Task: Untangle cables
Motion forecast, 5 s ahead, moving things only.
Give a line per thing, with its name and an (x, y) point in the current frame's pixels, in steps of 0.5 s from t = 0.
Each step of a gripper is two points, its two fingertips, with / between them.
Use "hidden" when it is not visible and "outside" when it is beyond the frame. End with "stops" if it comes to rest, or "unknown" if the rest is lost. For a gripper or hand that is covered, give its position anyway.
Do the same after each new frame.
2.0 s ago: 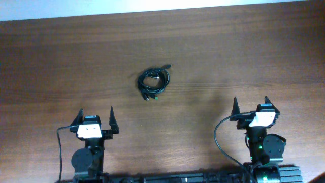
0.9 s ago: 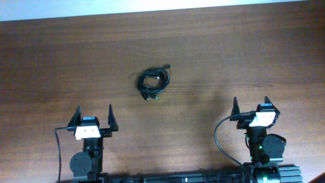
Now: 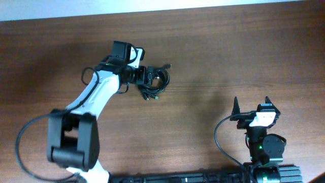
short black cable: (154, 83) (156, 78) (160, 80) (166, 91) (164, 81) (172, 76) (170, 81) (165, 85) (156, 83) (151, 80) (137, 82)
long black cable: (154, 81) (157, 77) (161, 79) (167, 91) (166, 82) (173, 77) (171, 82) (166, 86) (158, 83) (154, 80) (141, 85)
medium black cable: (153, 82) (155, 78) (159, 80) (165, 91) (163, 81) (171, 77) (169, 80) (163, 84) (155, 83) (150, 81) (135, 82)
robot's left gripper: (133, 74)/(154, 76) (139, 86)/(139, 86) (144, 74)/(144, 74) (158, 79)/(158, 79) (142, 68)/(142, 68) (161, 69)/(161, 69) (167, 76)/(167, 76) (124, 63)/(151, 74) (154, 86)/(155, 87) (136, 76)/(137, 76) (121, 81)/(123, 81)
robot's right gripper: (236, 98)/(264, 98) (236, 98)/(264, 98) (217, 105)/(232, 98) (179, 91)/(188, 83) (177, 85)/(177, 85) (182, 78)/(182, 78) (175, 84)/(175, 84) (171, 93)/(171, 93) (174, 103)/(175, 90) (165, 83)/(176, 81) (175, 87)/(191, 81)

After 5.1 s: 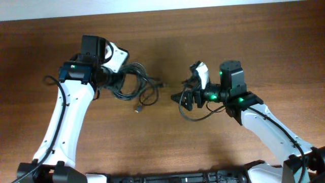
short black cable: (133, 83) (143, 82) (152, 82) (159, 81) (154, 78) (152, 78) (153, 79) (154, 86) (144, 94) (138, 89) (138, 89)
long black cable: (139, 86) (146, 87) (154, 88) (159, 88) (155, 86) (153, 86) (155, 87) (154, 94) (143, 102) (141, 97) (141, 97)
medium black cable: (131, 82) (141, 81) (150, 81) (157, 79) (152, 77) (150, 77) (152, 78) (152, 85) (140, 93) (134, 88) (134, 89)
robot's left gripper: (118, 78)/(119, 79) (152, 90)/(153, 91) (135, 75)/(159, 80) (143, 82)/(157, 77) (134, 76)/(135, 75) (139, 77)/(140, 77) (133, 73)/(133, 73) (163, 86)/(163, 86) (138, 74)/(158, 83) (92, 76)/(114, 62) (90, 80)/(112, 66)
robot's right gripper: (172, 96)/(183, 84) (164, 98)/(167, 89) (171, 78)/(171, 78) (170, 73)/(170, 73) (164, 88)/(175, 81) (152, 94)/(152, 94) (157, 85)/(157, 85) (163, 76)/(165, 75) (172, 77)/(191, 78) (140, 92)/(149, 86) (125, 80)/(133, 77)

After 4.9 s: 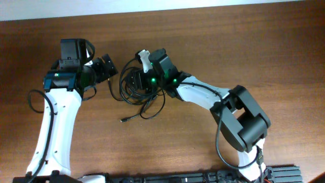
short black cable: (138, 89) (138, 89) (137, 91) (143, 92) (149, 88) (156, 81) (162, 74) (159, 74) (156, 74) (150, 73) (150, 74)
long black cable: (141, 97) (141, 97) (140, 98) (147, 100) (154, 97) (162, 91) (171, 85) (168, 85) (165, 85) (157, 85) (154, 85)
medium black cable: (134, 88) (133, 89) (133, 91) (137, 92) (143, 90) (150, 86) (156, 81) (152, 82) (147, 83) (137, 84) (133, 85)
robot's left gripper: (91, 79)/(114, 66) (87, 80)/(109, 66) (87, 85)/(110, 71) (113, 88)/(130, 75) (125, 85)/(129, 81) (133, 95)/(133, 95) (126, 74)/(142, 70) (141, 70)/(159, 77) (137, 80)/(139, 80) (127, 75)/(138, 75) (90, 73)/(111, 61)
robot's right gripper: (125, 79)/(134, 75) (130, 90)/(134, 89) (139, 85)/(139, 85) (136, 84)/(136, 84) (136, 84)/(136, 84) (177, 35)/(177, 35) (164, 56)/(164, 56) (162, 60)/(163, 60) (236, 38)/(236, 38) (223, 33)/(242, 35) (132, 79)/(139, 74)

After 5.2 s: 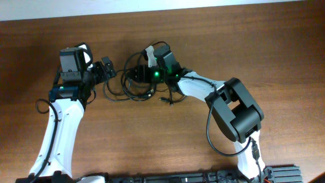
short black cable: (149, 75) (149, 76) (148, 78) (148, 79) (193, 73) (223, 72) (198, 85) (198, 81) (260, 39) (300, 35) (295, 44)
long black cable: (153, 85) (152, 88) (151, 90) (150, 93) (144, 93) (139, 93) (142, 97) (143, 95) (149, 87) stops
medium black cable: (132, 85) (131, 89) (130, 93) (129, 97) (117, 96) (110, 96) (116, 95) (117, 94) (121, 94) stops
robot's left gripper: (89, 73)/(111, 64) (94, 79)/(117, 72) (110, 81)/(128, 76) (132, 86)/(133, 86) (122, 91)/(122, 91) (102, 90)/(102, 90) (115, 88)/(115, 88) (115, 88)/(115, 88) (115, 90)/(115, 90) (112, 91)/(113, 91) (112, 92)/(114, 91)
robot's right gripper: (127, 75)/(135, 75) (126, 81)/(126, 81) (134, 91)/(134, 91) (139, 93)/(139, 93) (262, 19)/(263, 19) (321, 33)/(321, 33) (187, 75)/(188, 75) (170, 78)/(174, 79) (243, 15)/(244, 15) (278, 33)/(294, 35) (270, 24)/(275, 45)

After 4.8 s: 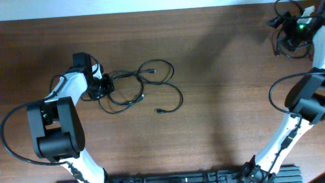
long black cable: (150, 85) (151, 85) (151, 85) (151, 85) (160, 81) (218, 65) (309, 75) (317, 100) (306, 98) (301, 99) (302, 101)
medium black cable: (122, 94) (123, 94) (122, 94) (122, 94) (126, 91) (132, 83) (100, 84) (106, 83) (135, 74) (162, 74) (169, 79)
robot's left gripper: (112, 92)/(114, 91) (120, 93)/(120, 93) (73, 70)/(99, 61) (71, 85)/(95, 71) (91, 105)/(105, 97) (92, 102)/(92, 102) (70, 108)/(70, 108) (71, 106)/(71, 106) (92, 91)/(92, 91) (141, 82)/(143, 81) (86, 73)/(106, 60)
robot's right gripper: (267, 23)/(277, 39) (214, 41)/(230, 51) (151, 68)/(170, 64) (169, 76)/(183, 76) (174, 78)/(174, 78) (282, 35)/(282, 35) outside outside outside (208, 45)/(232, 51) (149, 81)/(171, 80)

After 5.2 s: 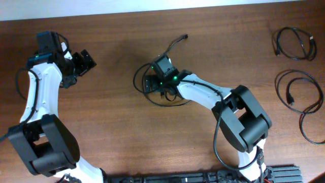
medium black cable: (169, 79) (178, 72) (204, 56) (224, 47) stops
robot's left gripper: (77, 78)/(95, 63) (77, 80)/(95, 64) (78, 83)/(96, 68) (80, 82)/(98, 67) (75, 66)/(99, 55) (71, 128)/(103, 126) (68, 119)/(97, 113) (76, 111)/(102, 105) stops
robot's right gripper: (146, 84)/(167, 82) (140, 89)/(152, 87) (189, 62)/(189, 62) (216, 33)/(228, 36) (254, 54)/(286, 60) (267, 139)/(302, 141) (238, 103)/(266, 100) (227, 101)/(251, 98) (240, 97)/(266, 100) stops

